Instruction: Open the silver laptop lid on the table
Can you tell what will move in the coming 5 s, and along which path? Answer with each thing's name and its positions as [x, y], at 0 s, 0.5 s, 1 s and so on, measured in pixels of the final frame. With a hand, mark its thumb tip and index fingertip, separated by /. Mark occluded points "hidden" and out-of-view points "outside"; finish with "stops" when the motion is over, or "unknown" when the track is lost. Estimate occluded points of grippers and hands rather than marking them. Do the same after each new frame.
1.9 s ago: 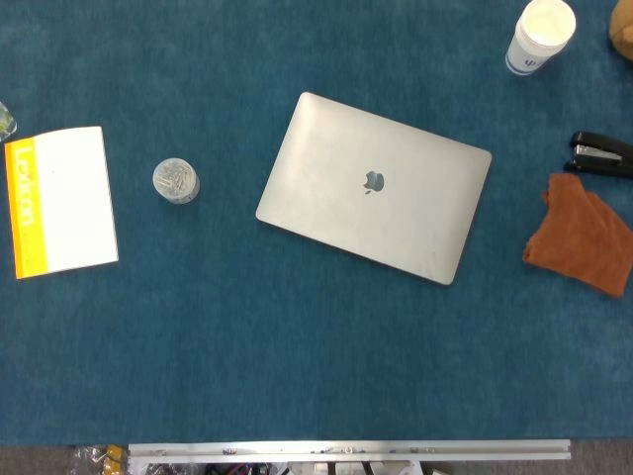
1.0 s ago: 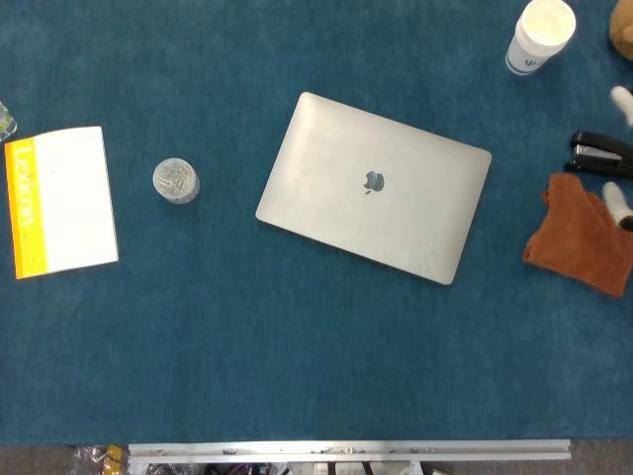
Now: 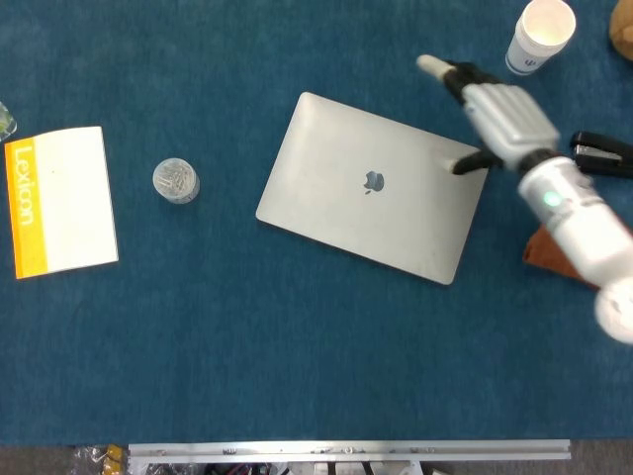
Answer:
silver laptop: [374, 187] [374, 187] [374, 187] [374, 187] [374, 187] [368, 192] [361, 198] stops
right robot hand: [436, 156]/[420, 60] [360, 150]/[343, 66] [342, 149]/[331, 72] [336, 132]/[321, 74] [329, 123]/[310, 79] [315, 123]/[296, 83] [290, 133]/[270, 93] [281, 132]/[258, 88] [324, 147]/[294, 67] [409, 168]/[366, 69] [466, 188]/[420, 95]

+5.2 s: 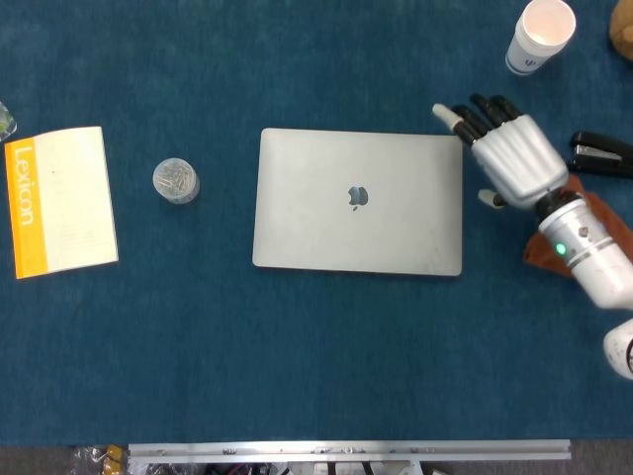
silver laptop: [358, 201] [358, 201] [358, 201] [358, 201] [356, 201] [338, 198] [318, 195] stops
right robot hand: [482, 195]/[436, 109] [473, 208]/[424, 128] [468, 213]/[419, 138] [468, 211]/[422, 142] [465, 211]/[419, 144] [445, 207]/[398, 143] [424, 202]/[377, 138] [399, 219]/[351, 148] [357, 250]/[305, 179] [317, 275]/[258, 212] [308, 272]/[248, 214]

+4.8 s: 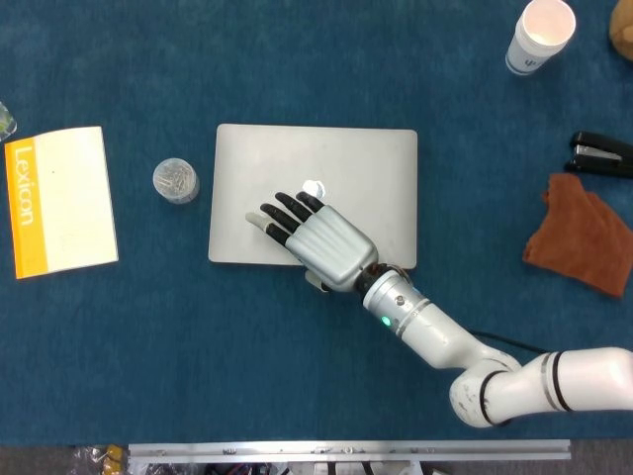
silver laptop: [315, 195] [315, 195] [311, 189] [309, 177] [308, 165] [308, 161] stops
right robot hand: [309, 274]/[248, 216] [307, 268]/[248, 212] [300, 259]/[245, 212] [296, 239]/[243, 206] [294, 206]/[233, 169] [294, 191]/[235, 154] [297, 181]/[238, 143] [298, 176]/[239, 138] [298, 172]/[238, 134] [302, 165]/[242, 126] [307, 160]/[248, 120]
left robot hand: outside outside outside outside outside [28, 308]/[54, 233] [73, 311]/[114, 243] [135, 316]/[189, 259] [178, 314]/[238, 266] [205, 305]/[265, 261] [217, 293]/[277, 251]

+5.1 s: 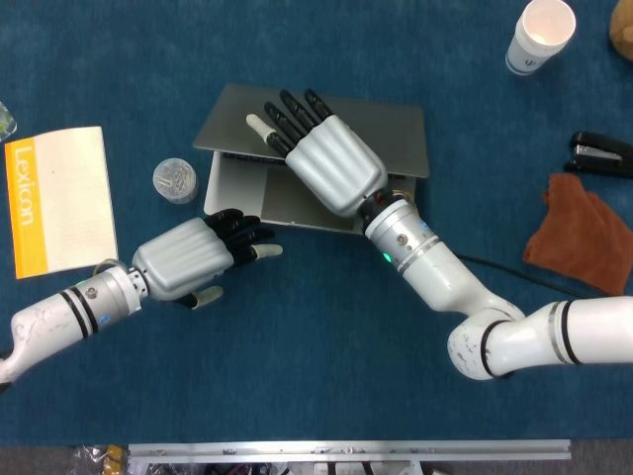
silver laptop: [313, 158] [314, 159] [315, 159] [315, 159] [315, 158] [318, 142] [319, 124] stops
right robot hand: [309, 159]/[249, 119] [311, 155]/[251, 115] [315, 151]/[255, 112] [316, 144]/[257, 103] [330, 109]/[273, 62] [360, 61]/[308, 2] [388, 16]/[341, 0] [411, 0]/[369, 0] [405, 21]/[387, 0] [542, 76]/[528, 0] outside
left robot hand: [220, 291]/[280, 249] [238, 280]/[296, 239] [235, 259]/[289, 217] [231, 260]/[283, 218] [228, 259]/[280, 217] [228, 258]/[279, 216] [226, 257]/[277, 215] [226, 255]/[277, 214] [205, 242]/[256, 191] [108, 211]/[140, 137] outside

